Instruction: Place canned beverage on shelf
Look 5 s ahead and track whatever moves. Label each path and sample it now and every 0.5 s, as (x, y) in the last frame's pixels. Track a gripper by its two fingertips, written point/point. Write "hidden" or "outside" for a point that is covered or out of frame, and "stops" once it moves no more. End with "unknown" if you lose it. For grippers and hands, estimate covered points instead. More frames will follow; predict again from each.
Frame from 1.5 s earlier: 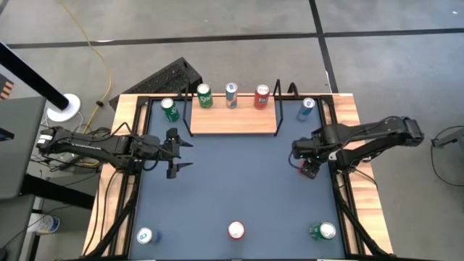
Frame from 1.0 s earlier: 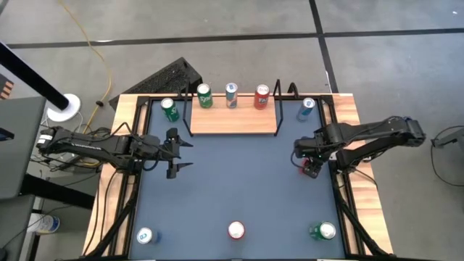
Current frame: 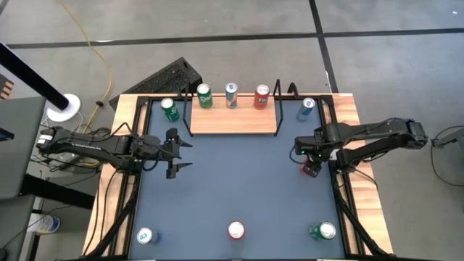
red Fanta can: (307, 165) (308, 165) (308, 165) (299, 161) (278, 155) (255, 142) (256, 117) (256, 108) (257, 110) (259, 110) (261, 109)
robot's right gripper: (312, 167)/(319, 156) (310, 167)/(317, 156) (310, 168)/(317, 157) (303, 165)/(310, 153) (281, 160)/(285, 146) (257, 145)/(258, 131) (255, 119)/(259, 107) (257, 112)/(263, 102) (258, 116)/(264, 105) (258, 116)/(264, 105) (260, 112)/(266, 102)

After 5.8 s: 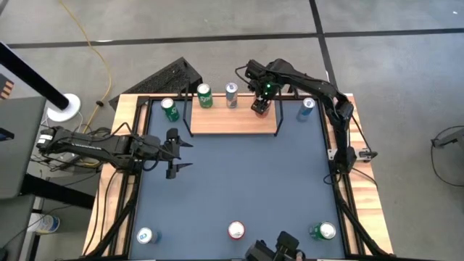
robot's right gripper: (261, 108)/(268, 98) (260, 109)/(267, 100) (259, 109)/(266, 100) (257, 110)/(265, 99) (260, 109)/(268, 97) (252, 105)/(260, 90) (240, 118)/(242, 101) (240, 121)/(241, 107) (246, 106)/(247, 102) (249, 101)/(249, 101) (250, 103)/(250, 103)

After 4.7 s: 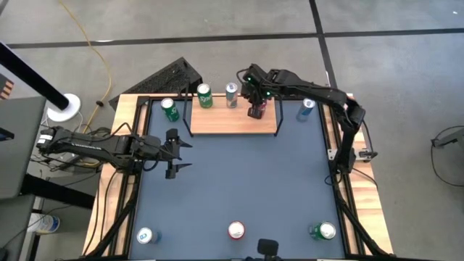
robot's left gripper: (193, 147)/(192, 163) (193, 147)/(192, 163) (193, 147)/(192, 163) (193, 147)/(192, 163) (193, 147)/(192, 163) (193, 147)/(192, 163) (193, 148)/(192, 164) (193, 144)/(194, 160) (182, 123)/(190, 137) (168, 104)/(180, 115) (165, 104)/(176, 114)
robot's right gripper: (250, 102)/(250, 102) (250, 102)/(250, 102) (250, 102)/(250, 102) (252, 103)/(252, 103) (255, 102)/(255, 102) (253, 103)/(253, 103) (261, 117)/(261, 117) (260, 142)/(260, 142) (257, 164)/(257, 164) (255, 175)/(255, 175) (252, 173)/(252, 173)

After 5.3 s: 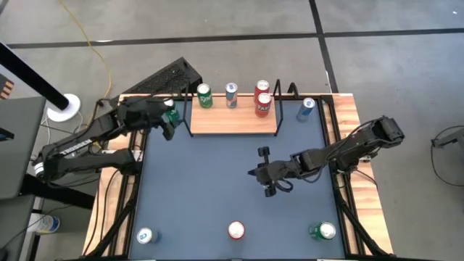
robot's left gripper: (176, 107)/(184, 119) (172, 105)/(182, 117) (164, 96)/(175, 104) (164, 98)/(175, 105) (162, 97)/(173, 104) (162, 97)/(173, 104) (163, 98)/(175, 104) (164, 100)/(176, 105) (165, 102)/(176, 107) (167, 102)/(175, 107) (174, 107)/(181, 114)

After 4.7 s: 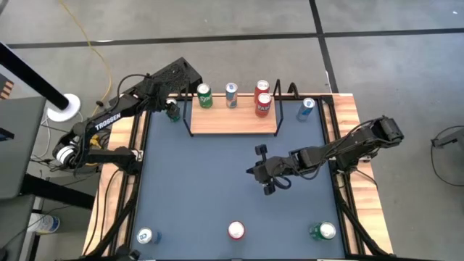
green Sprite can: (173, 111) (173, 119) (174, 128) (175, 135) stops
robot's left gripper: (169, 103)/(177, 109) (174, 111)/(180, 118) (170, 117)/(174, 125) (172, 124)/(175, 133) (172, 122)/(176, 133) (165, 116)/(174, 123) (169, 121)/(177, 128) (170, 123)/(179, 131) (171, 125)/(179, 133) (174, 127)/(181, 136) (171, 131)/(173, 142)

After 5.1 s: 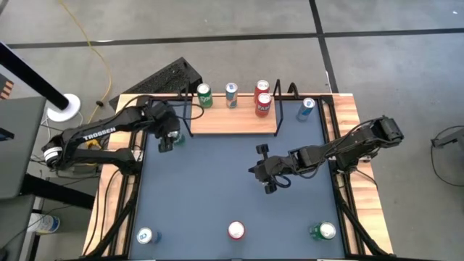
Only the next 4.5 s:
green Sprite can: (175, 135) (173, 132) (170, 129) (168, 125) (168, 125) (168, 125) (169, 123) (168, 123) (164, 126) (160, 128)
robot's left gripper: (171, 130)/(172, 141) (170, 121)/(173, 132) (166, 115)/(172, 127) (165, 111)/(174, 120) (161, 111)/(172, 118) (161, 114)/(172, 120) (163, 116)/(174, 122) (162, 119)/(172, 126) (159, 118)/(167, 124) (162, 113)/(170, 120)

